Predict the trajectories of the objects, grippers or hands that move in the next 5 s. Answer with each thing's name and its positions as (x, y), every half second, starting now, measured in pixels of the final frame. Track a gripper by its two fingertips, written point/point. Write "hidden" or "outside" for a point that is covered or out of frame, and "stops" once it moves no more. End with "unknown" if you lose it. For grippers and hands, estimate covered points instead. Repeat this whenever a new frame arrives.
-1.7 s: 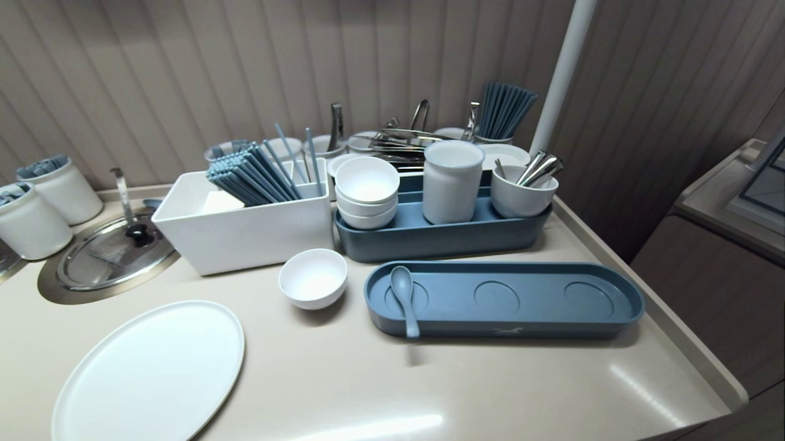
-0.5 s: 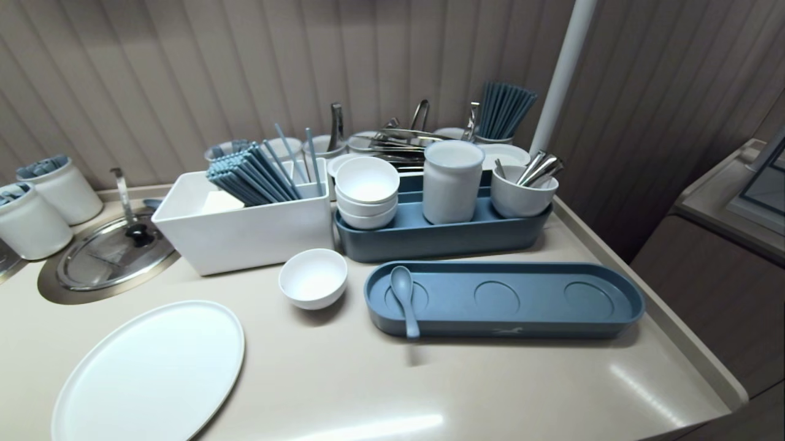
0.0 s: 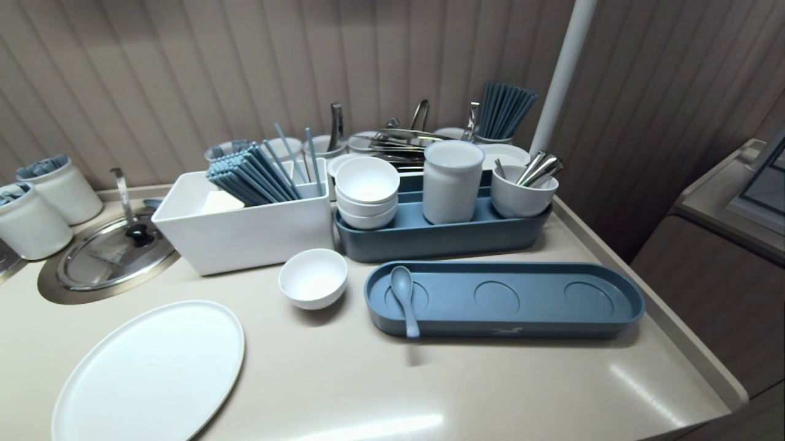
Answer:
robot's left gripper: outside outside outside outside outside (37, 269)/(39, 270) (129, 263)/(131, 264) (238, 245)/(241, 246) (284, 258)/(287, 259) (292, 231)/(294, 231) (308, 225)/(310, 225)

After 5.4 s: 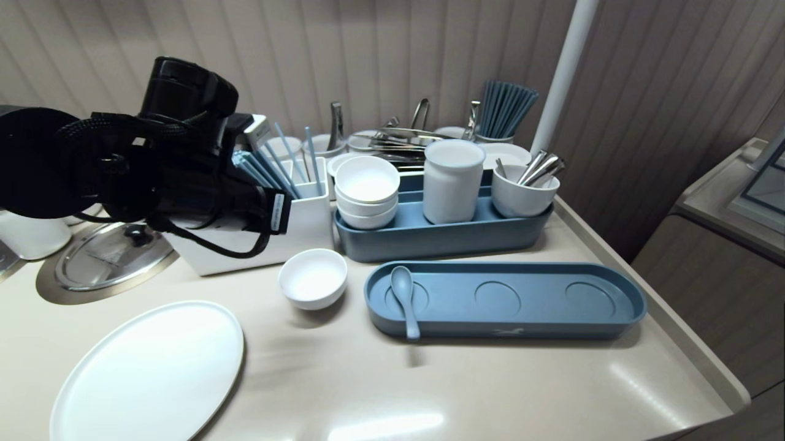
robot's left gripper: (281, 216)/(283, 216) (273, 222)/(299, 226) (263, 238)/(308, 245) (267, 255)/(318, 263) (270, 264)/(322, 270) (273, 273)/(325, 278) (270, 274)/(323, 279) (273, 279)/(326, 282) (260, 286)/(316, 284) (269, 289)/(323, 286) (283, 290)/(311, 288)

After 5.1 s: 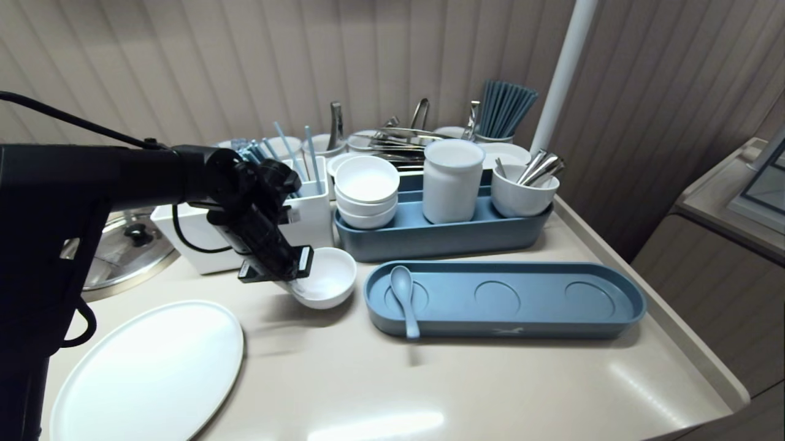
small white bowl: (323, 278) (321, 275) (315, 271) (269, 273) (197, 293) (166, 319) (151, 332) (141, 337) (133, 342) (125, 345) (115, 349)
robot's left gripper: (293, 288)/(302, 288) (294, 288)/(298, 287) (297, 270)/(301, 269) (247, 272)/(252, 271) (171, 302)/(176, 301) (139, 327)/(144, 325) (126, 341)/(131, 340) (118, 342)/(123, 341) (111, 353)/(116, 352) (99, 360)/(104, 358) (83, 362)/(117, 352)

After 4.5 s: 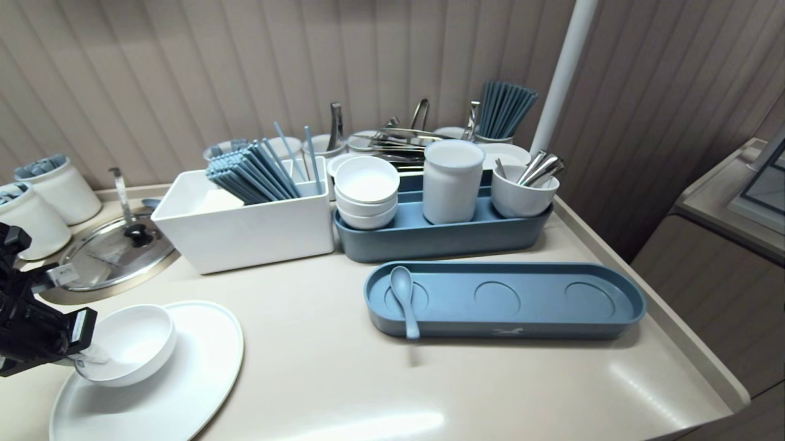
small white bowl: (125, 345) (115, 349) (117, 349) (117, 349) (118, 349) (118, 349) (136, 321) (137, 316) (100, 316) (49, 315) (0, 318)
blue soup spoon: (405, 298) (405, 298) (405, 298) (405, 298) (405, 298) (405, 298) (401, 275) (398, 271) (364, 273) (310, 273) (260, 277)
robot's left gripper: (99, 361)/(104, 359) (82, 362)/(118, 351) (73, 333)/(104, 323) (81, 295)/(83, 295) (86, 252)/(88, 252) (111, 224)/(113, 224) (129, 225)/(131, 224) (143, 226)/(145, 225) (167, 228)/(169, 228) (185, 238)/(187, 237) (202, 247)/(203, 247)

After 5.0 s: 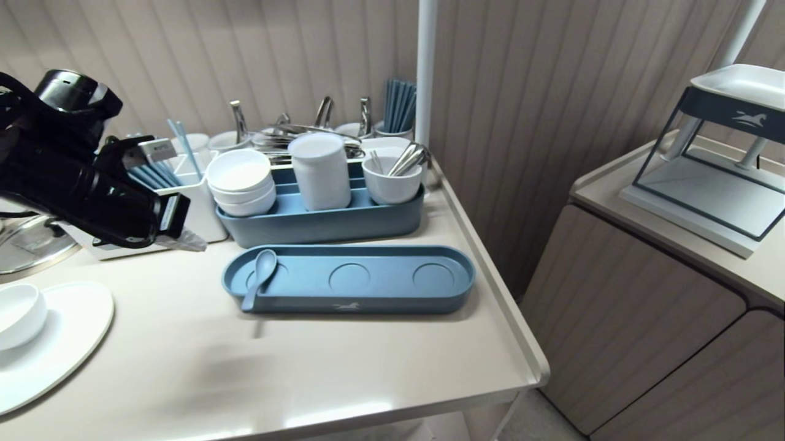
robot's left gripper: (202, 247)/(203, 247) (241, 253)/(243, 253) (232, 245)/(234, 245) (243, 254)/(245, 253) (241, 269)/(256, 268) (242, 281)/(285, 279) (240, 286)/(292, 284) (239, 289)/(295, 287) (238, 289)/(296, 287) (248, 289)/(285, 288) (263, 289)/(270, 289)

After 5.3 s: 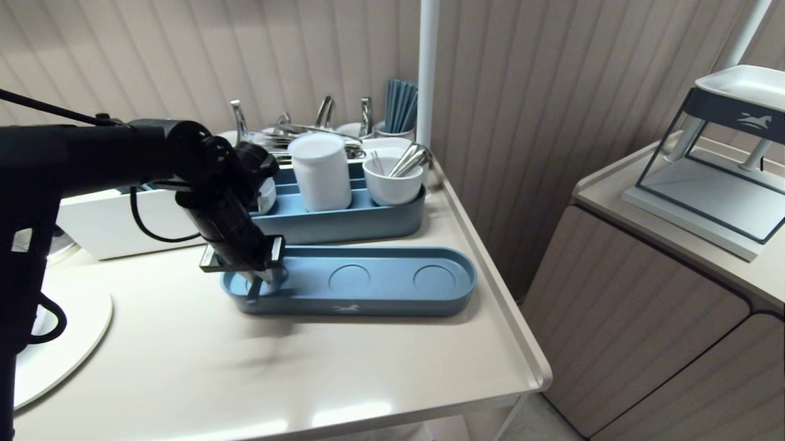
small white bowl: (0, 318) (0, 318) (0, 318) (15, 302) (36, 304) (87, 304) (143, 305) (192, 305) stops
blue soup spoon: (261, 265) (248, 250) (239, 243) (236, 240) (220, 236) (213, 235) (212, 236) (194, 245) (166, 279) (165, 308) (162, 312)
robot's left gripper: (261, 280)/(268, 280) (247, 260)/(254, 260) (236, 255)/(243, 255) (233, 255)/(241, 254) (212, 248)/(219, 248) (211, 248)/(218, 248) (210, 248)/(218, 247) (193, 254)/(201, 253) (162, 295)/(171, 294) (164, 322)/(174, 320) (158, 327)/(167, 324)

